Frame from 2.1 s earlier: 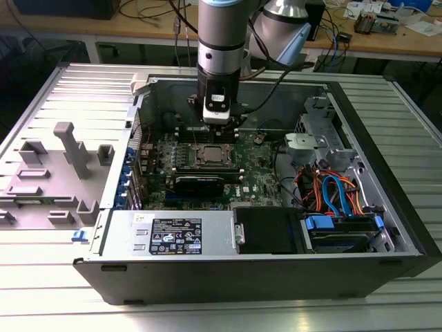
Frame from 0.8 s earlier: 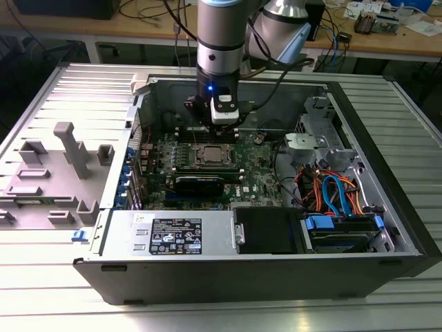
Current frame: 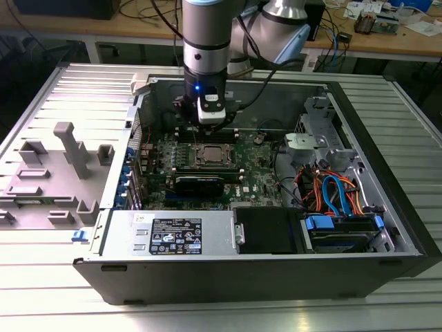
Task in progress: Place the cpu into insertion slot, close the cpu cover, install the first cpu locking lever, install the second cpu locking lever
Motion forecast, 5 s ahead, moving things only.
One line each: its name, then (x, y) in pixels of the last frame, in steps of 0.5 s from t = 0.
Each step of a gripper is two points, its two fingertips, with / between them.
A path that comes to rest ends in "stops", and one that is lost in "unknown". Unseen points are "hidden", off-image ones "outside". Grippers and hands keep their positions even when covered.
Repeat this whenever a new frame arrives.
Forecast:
gripper: (204, 140)/(204, 140) (195, 140)/(195, 140) (192, 140)/(191, 140) (191, 140)/(191, 140) (191, 140)/(191, 140) (191, 140)/(191, 140) (191, 140)/(191, 140) (189, 140)/(189, 140) (189, 140)/(189, 140) (188, 139)/(187, 139) (187, 135)/(186, 135)

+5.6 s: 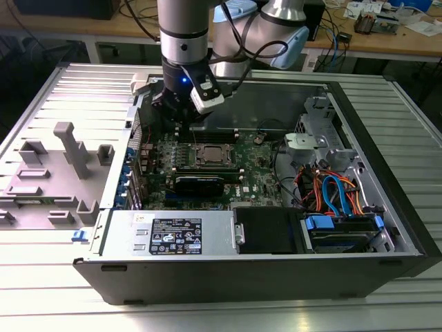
first metal cpu locking lever: (194, 137) (194, 137) (194, 137) (194, 137) (194, 137) (195, 136) (199, 136) (209, 137) stops
second metal cpu locking lever: (228, 156) (228, 156) (228, 156) (228, 156) (228, 156) (228, 156) (224, 157) (214, 160) stops
gripper: (186, 134)/(186, 134) (187, 133)/(186, 133) (186, 130)/(186, 130) (186, 127)/(186, 127) (187, 126)/(186, 126) (188, 126)/(188, 126) (193, 126)/(193, 126) (199, 128)/(198, 128) (202, 130)/(202, 130) stops

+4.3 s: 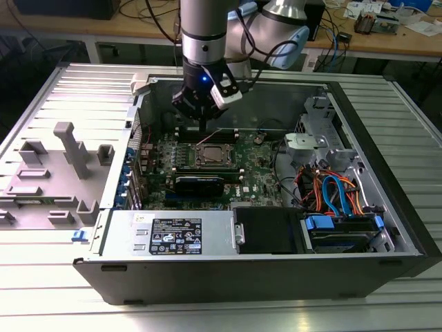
gripper: (203, 131)/(202, 131) (203, 133)/(203, 133) (203, 133)/(203, 133) (204, 133)/(203, 133) (204, 133)/(204, 133) (205, 133)/(205, 133) (207, 133)/(207, 133) (208, 133)/(208, 133) (210, 133)/(210, 133) (212, 133)/(212, 133) (215, 133)/(215, 133)

